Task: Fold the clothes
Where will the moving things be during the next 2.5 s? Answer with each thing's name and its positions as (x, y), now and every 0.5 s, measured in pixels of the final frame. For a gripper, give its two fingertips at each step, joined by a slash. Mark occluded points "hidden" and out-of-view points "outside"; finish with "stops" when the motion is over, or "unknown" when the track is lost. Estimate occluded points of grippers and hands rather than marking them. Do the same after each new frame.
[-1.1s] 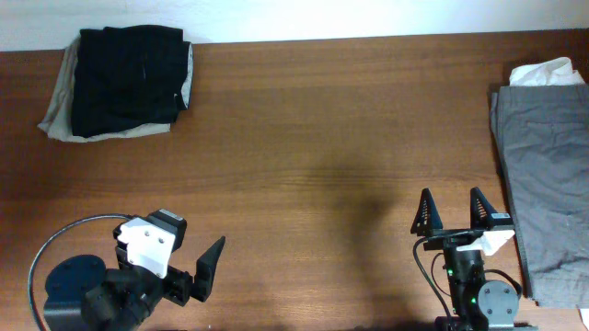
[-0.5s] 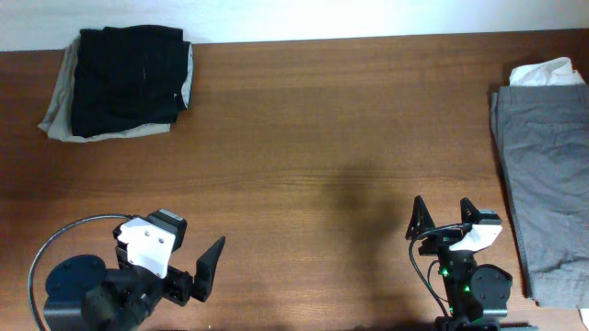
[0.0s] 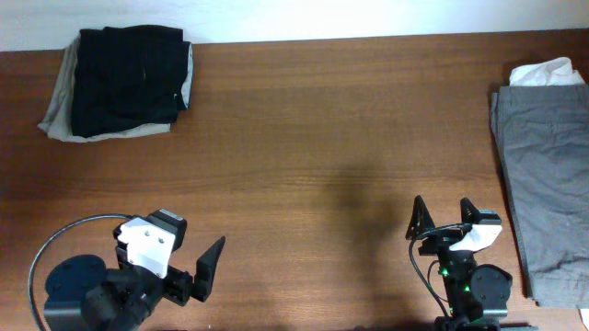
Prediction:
robot's left gripper: (169, 216)/(222, 240) (169, 212)/(222, 235) (174, 195)/(224, 210) (159, 207)/(207, 209) stops

